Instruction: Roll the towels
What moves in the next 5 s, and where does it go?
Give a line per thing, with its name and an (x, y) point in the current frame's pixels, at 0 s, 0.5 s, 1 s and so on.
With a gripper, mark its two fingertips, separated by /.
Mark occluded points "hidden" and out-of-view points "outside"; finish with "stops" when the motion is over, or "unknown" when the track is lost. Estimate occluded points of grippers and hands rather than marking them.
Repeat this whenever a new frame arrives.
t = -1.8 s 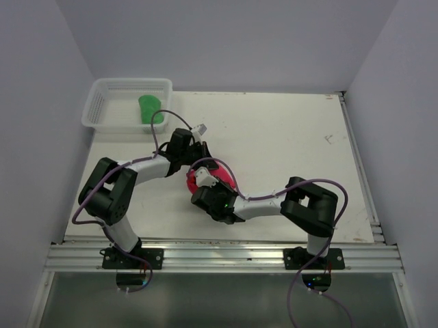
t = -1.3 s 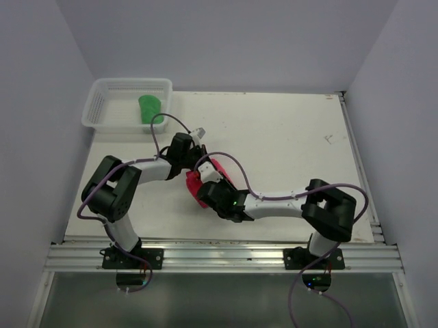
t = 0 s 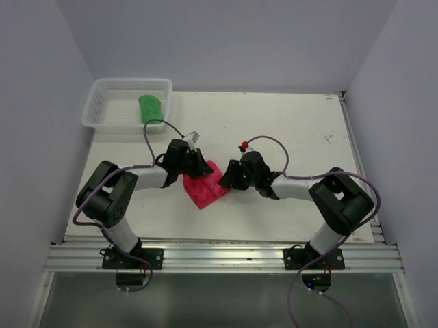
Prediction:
pink towel: (207, 184) (207, 186) (205, 185) (202, 187) (200, 189) (200, 189) (199, 190) (200, 191) (199, 191) (198, 192) (194, 195)
robot's left gripper: (212, 171)/(212, 171) (209, 166)/(210, 166) (200, 158)/(201, 158) (198, 159)/(199, 159) (199, 173)/(199, 173) (199, 177)/(199, 177) (199, 177)/(199, 177) (198, 178)/(198, 178) (197, 179)/(197, 179) (195, 179)/(195, 179) (181, 176)/(192, 173)
robot's right gripper: (219, 183)/(226, 184) (218, 185)/(221, 185) (219, 187)/(222, 185) (208, 195)/(210, 193) (206, 197)/(208, 194) (202, 200)/(206, 195) (203, 200)/(212, 193) (206, 189)/(221, 184) (203, 197)/(217, 197) (205, 200)/(209, 200) (201, 205)/(205, 203)

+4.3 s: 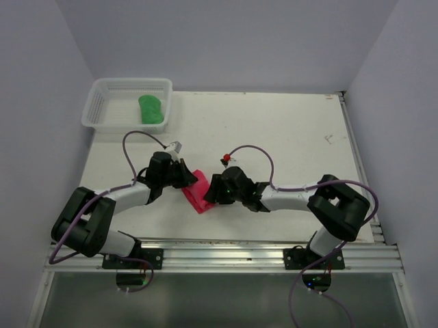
pink towel: (199, 191) (196, 194) (192, 195) (187, 198) (183, 200) (182, 200) (181, 200) (179, 201) (174, 186) (156, 150) (126, 105)
robot's left gripper: (197, 179)/(197, 179) (185, 175)/(192, 174) (175, 181)/(194, 175) (173, 195)/(192, 188) (173, 204)/(189, 197) (171, 205)/(187, 199) (176, 203)/(184, 200) (176, 202)/(184, 199) (170, 192)/(179, 190) (153, 146)/(162, 143) (109, 94)/(118, 89)
robot's right gripper: (204, 198)/(213, 198) (202, 204)/(206, 202) (198, 206)/(203, 203) (192, 208)/(196, 205) (182, 216)/(185, 213) (179, 216)/(182, 212) (175, 218)/(181, 211) (189, 215)/(206, 204) (205, 214)/(222, 204) (217, 206)/(234, 198) (223, 201)/(240, 193)

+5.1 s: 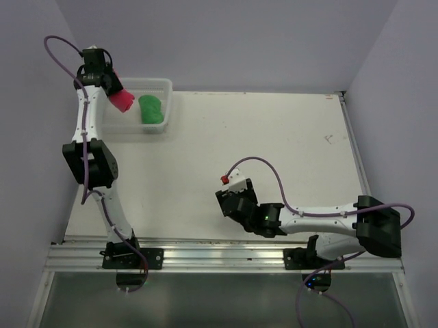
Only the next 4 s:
pink towel: (118, 93) (119, 115) (124, 113) stops
robot's left gripper: (110, 93)/(119, 89) (113, 116)/(120, 112) (120, 121)/(127, 117) (117, 121)/(134, 111) (117, 119)/(134, 109) (111, 113)/(128, 103) (111, 85)/(135, 78) (146, 151)/(167, 149) (144, 149)/(166, 148)
robot's right gripper: (223, 199)/(240, 191) (225, 198)/(241, 191) (224, 197)/(239, 190) (220, 197)/(235, 190) (221, 196)/(236, 189) (222, 195)/(238, 187) (231, 166)/(251, 162) (267, 154)/(292, 155) (270, 159)/(295, 161)

